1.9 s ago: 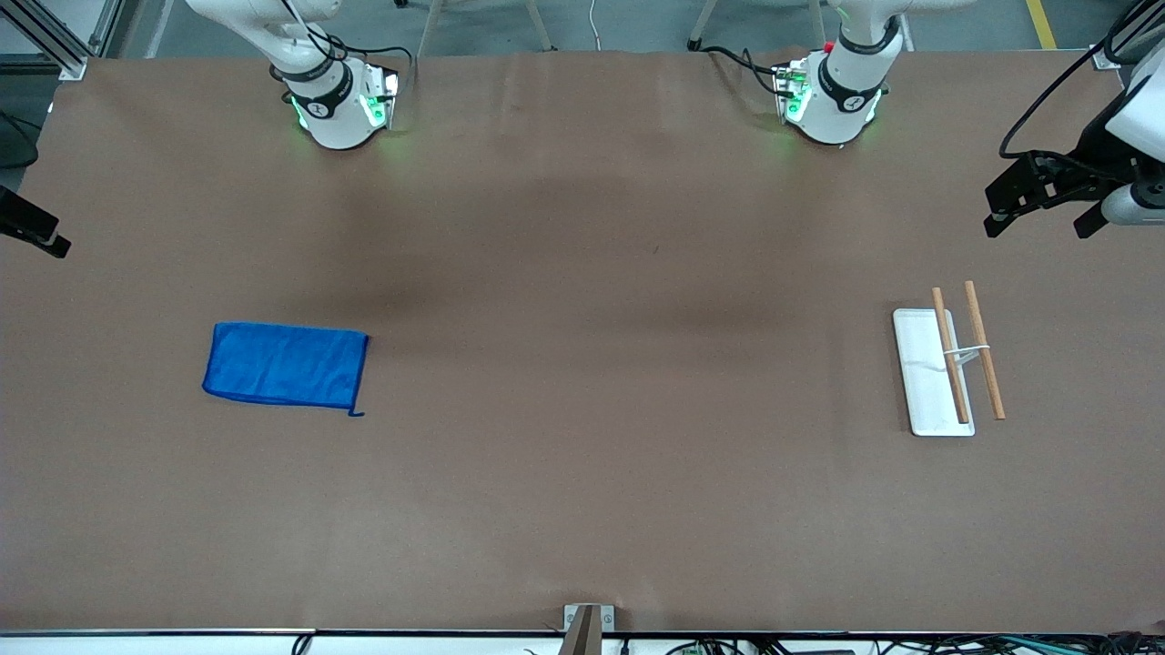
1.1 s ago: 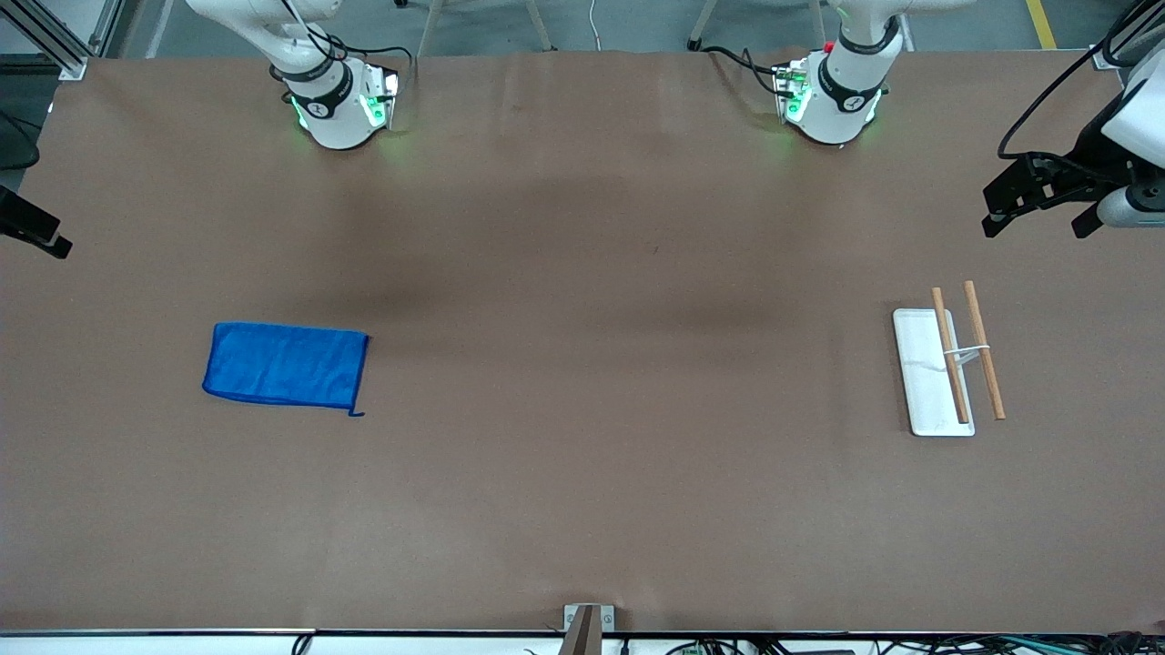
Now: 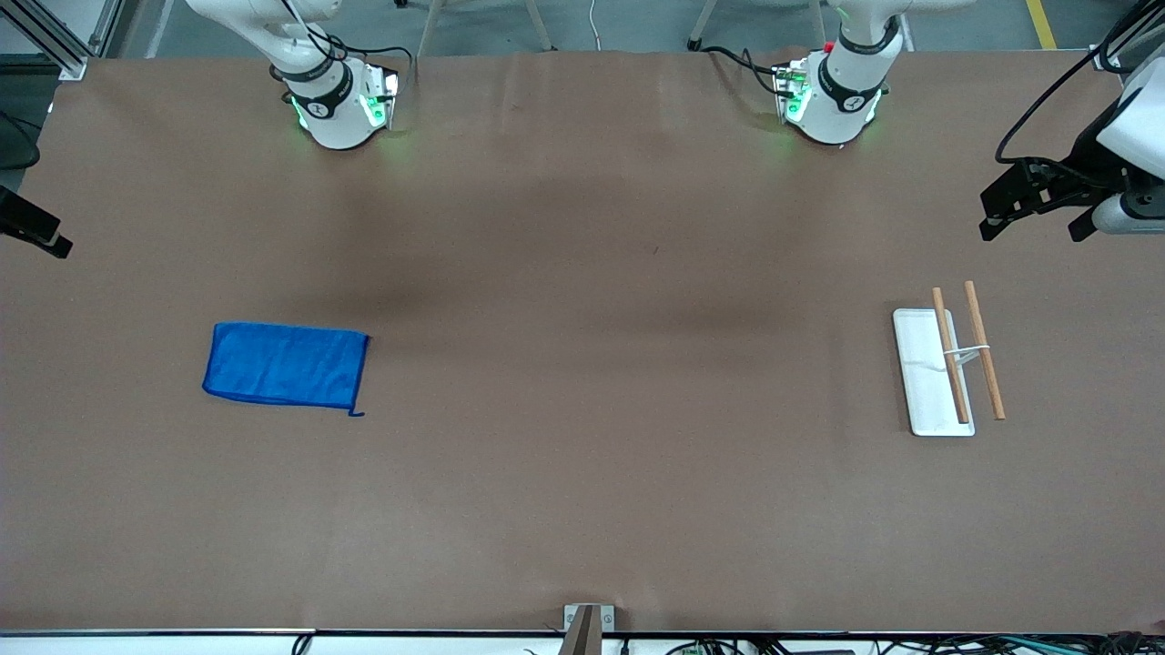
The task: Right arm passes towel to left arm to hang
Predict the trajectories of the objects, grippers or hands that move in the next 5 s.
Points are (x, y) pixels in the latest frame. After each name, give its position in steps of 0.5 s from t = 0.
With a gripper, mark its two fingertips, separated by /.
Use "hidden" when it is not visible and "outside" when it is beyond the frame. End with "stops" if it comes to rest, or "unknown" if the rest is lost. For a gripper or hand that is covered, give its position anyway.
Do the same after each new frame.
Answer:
blue towel: (286, 366) (286, 366) (286, 366) (287, 366) (287, 366) (284, 367) (283, 369) (288, 368) (372, 352) (499, 317) (577, 277)
robot's left gripper: (986, 234)/(1068, 235) (986, 235)/(1067, 236) (985, 235)/(1066, 236) (984, 235)/(1065, 236) (983, 234)/(1065, 235) (983, 234)/(1064, 235) (983, 234)/(1063, 235) (980, 234)/(1061, 235) (979, 234)/(1060, 236) (960, 235)/(1039, 243) (879, 211)/(937, 235)
robot's right gripper: outside/(62, 250) (39, 258)/(109, 266) (159, 334)/(215, 338) (228, 365)/(275, 367) (245, 356)/(290, 358) (251, 361)/(285, 362) (261, 363)/(268, 363) (247, 364)/(254, 364) (360, 353)/(365, 353) (487, 313)/(489, 313) (580, 268)/(580, 266)

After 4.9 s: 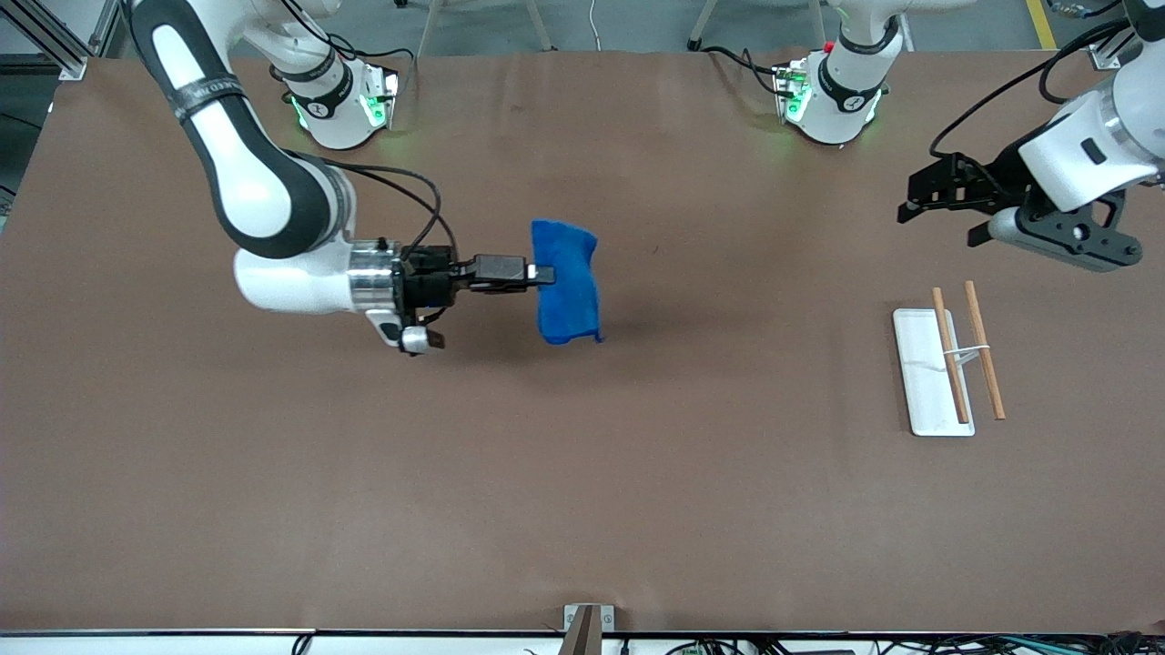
blue towel: (566, 282) (603, 264) (639, 245) (666, 241) (674, 249) (676, 249) (675, 249) (678, 248) (681, 249) (678, 259) (681, 291)
robot's left gripper: (903, 218)/(968, 239) (823, 210)/(862, 236) (772, 220)/(793, 239) (732, 227)/(749, 242) (689, 241)/(705, 255) (689, 255)/(694, 273) (689, 258)/(686, 280) (686, 265)/(680, 283) (682, 273)/(682, 274) (681, 271)/(681, 271) (690, 273)/(691, 274)
robot's right gripper: (556, 277)/(556, 276) (629, 252)/(627, 250) (653, 232)/(649, 229) (667, 230)/(663, 227) (685, 236)/(682, 233) (685, 237)/(682, 233) (686, 236)/(683, 233) (686, 236)/(683, 233) (686, 235)/(684, 232) (687, 253)/(683, 245) (610, 294)/(610, 274)

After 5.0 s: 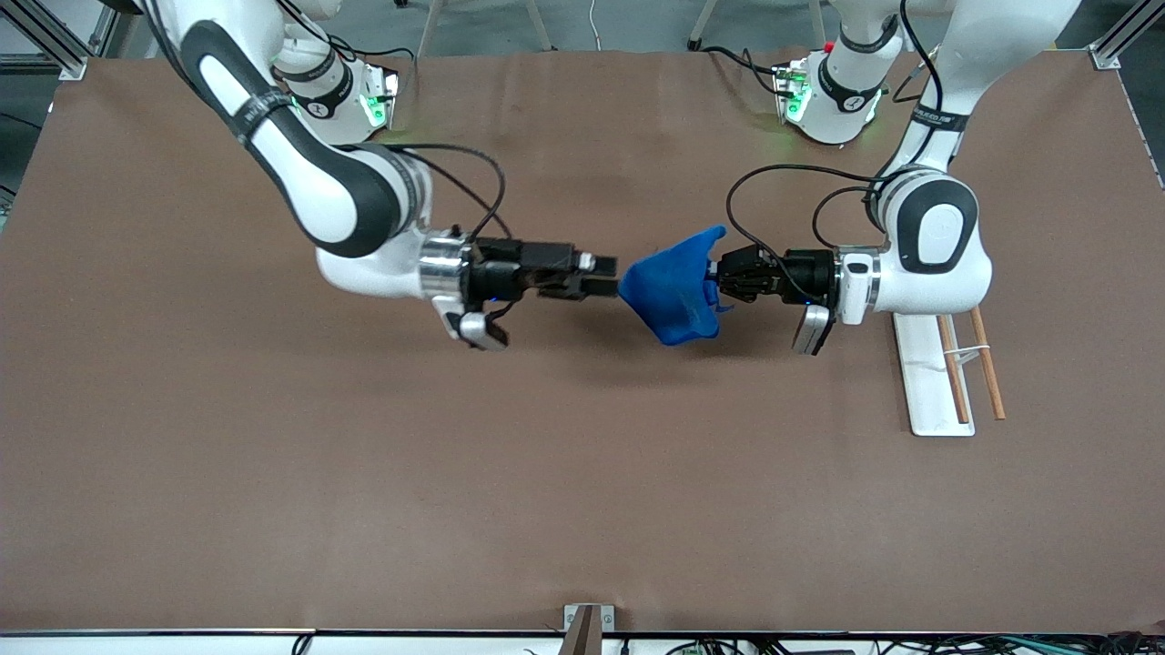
blue towel: (673, 289) (756, 311) (839, 332) (918, 352) (965, 358) (969, 358) (956, 359) (941, 360) stops
robot's left gripper: (689, 272)/(689, 273) (744, 286)/(744, 286) (856, 306)/(857, 307) (971, 326)/(972, 326) (1036, 338)/(1038, 338) (1048, 357)/(1050, 357) (1040, 369)/(1053, 371) (1074, 379)/(1130, 387) (1076, 364)/(1146, 372) (1006, 273)/(1083, 283) (1007, 219)/(1091, 224)
robot's right gripper: (621, 286)/(619, 267) (504, 362)/(522, 344) (343, 402)/(377, 387) (186, 385)/(238, 382) (84, 295)/(144, 305) outside/(65, 246) outside/(58, 259) outside/(58, 259) outside/(54, 259) outside/(57, 259) outside/(67, 261)

